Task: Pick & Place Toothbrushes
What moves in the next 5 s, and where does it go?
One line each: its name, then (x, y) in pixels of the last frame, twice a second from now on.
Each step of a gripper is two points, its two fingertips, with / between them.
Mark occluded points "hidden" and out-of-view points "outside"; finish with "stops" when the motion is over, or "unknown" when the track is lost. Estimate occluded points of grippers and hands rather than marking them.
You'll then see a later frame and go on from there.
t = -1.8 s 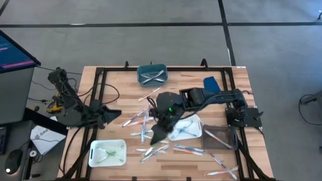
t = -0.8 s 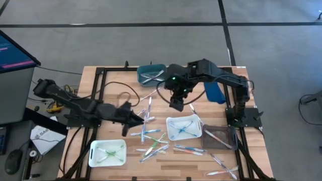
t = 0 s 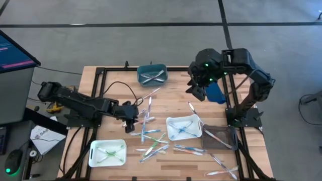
robot's left gripper: (137, 118)/(138, 121) (135, 118)/(136, 123) (136, 118)/(137, 123) (135, 120)/(136, 125) (136, 123)/(136, 128) (135, 125)/(135, 126) (135, 124)/(135, 125) (137, 125)/(137, 125) (137, 128)/(137, 129) (142, 128)/(142, 128) (144, 126)/(144, 126)
robot's right gripper: (186, 91)/(188, 84) (185, 91)/(187, 84) (185, 91)/(187, 84) (185, 91)/(187, 84) (185, 91)/(187, 84) (184, 93)/(185, 85) (176, 102)/(177, 94) (158, 112)/(158, 105) (151, 119)/(150, 112) stops

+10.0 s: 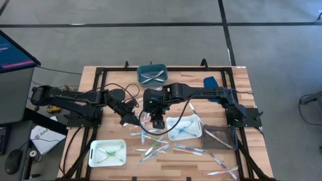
pink toothbrush: (141, 123) (142, 124) (142, 124) (143, 123) (144, 122) (145, 121) (146, 119) (149, 120) (157, 124) (173, 129) (194, 125)
robot's left gripper: (141, 125)/(141, 125) (140, 125)/(140, 125) (140, 124)/(140, 125) (141, 123)/(141, 123) (141, 122)/(141, 122) (143, 120)/(143, 121) (143, 115)/(142, 116) (143, 112)/(142, 113) (145, 108)/(144, 109) (147, 102)/(147, 103) (147, 101)/(147, 102)
robot's right gripper: (151, 121)/(151, 116) (151, 121)/(151, 116) (151, 120)/(151, 117) (152, 120)/(152, 118) (153, 120)/(153, 119) (155, 119)/(155, 119) (156, 120)/(156, 120) (164, 123)/(164, 123) (170, 124)/(170, 124) (182, 130)/(182, 130) (204, 130)/(204, 130)

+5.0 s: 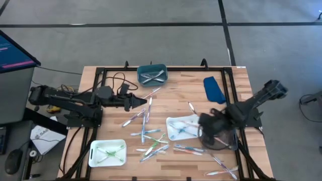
pink toothbrush: (194, 125) (215, 133) (218, 140) (217, 140) (220, 139) stops
robot's left gripper: (147, 101)/(147, 102) (148, 101)/(148, 102) (148, 103)/(148, 103) (148, 107)/(148, 108) (147, 110)/(147, 110) (147, 109)/(147, 110) (147, 108)/(147, 108) (147, 110)/(147, 111) (150, 110)/(148, 112) (160, 113)/(159, 115) (150, 125)/(148, 128)
robot's right gripper: (204, 130)/(204, 130) (224, 137)/(224, 137) (227, 142)/(227, 142) (226, 139)/(226, 139) (227, 139)/(227, 138) (227, 140)/(226, 136) (221, 135)/(221, 126) (205, 128)/(206, 120) (188, 121)/(189, 115) (182, 102)/(185, 98) (181, 98)/(185, 94)

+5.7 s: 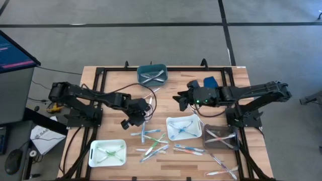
blue toothbrush: (144, 129) (144, 129) (143, 129) (143, 129) (142, 129) (142, 128) (143, 126) (143, 123) (152, 114) (151, 80) (153, 81)
robot's left gripper: (144, 121)/(141, 125) (144, 126)/(138, 130) (144, 126)/(139, 130) (144, 126)/(139, 129) (142, 127)/(141, 128) (142, 127)/(141, 128) (141, 124)/(141, 124) (142, 122)/(142, 122) (152, 113)/(152, 113) (151, 83)/(151, 83) (153, 85)/(153, 85)
robot's right gripper: (173, 97)/(177, 93) (173, 98)/(177, 94) (173, 99)/(177, 96) (173, 99)/(177, 96) (173, 99)/(177, 96) (173, 99)/(177, 96) (173, 99)/(177, 96) (173, 99)/(177, 96) (169, 94)/(171, 90) (170, 83)/(172, 79) (174, 76)/(179, 72)

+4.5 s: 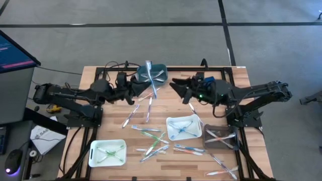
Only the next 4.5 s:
blue toothbrush: (151, 80) (153, 81) (153, 81) (153, 80) (153, 80) (153, 80) (153, 80) (154, 82) (154, 84) (158, 87)
robot's left gripper: (151, 83)/(151, 83) (153, 85)/(153, 85) (152, 84)/(152, 84) (153, 84)/(153, 84) (152, 82)/(152, 82) (152, 83)/(152, 83) (152, 83)/(152, 83) (153, 85)/(153, 85) (154, 93)/(154, 95) (155, 96)/(154, 103)
robot's right gripper: (170, 83)/(172, 79) (174, 76)/(179, 72) (156, 80)/(162, 74) (149, 85)/(155, 75) (149, 83)/(154, 76) (148, 83)/(153, 76) (148, 82)/(152, 77) (150, 81)/(151, 81) (151, 83)/(152, 83) (153, 84)/(153, 84)

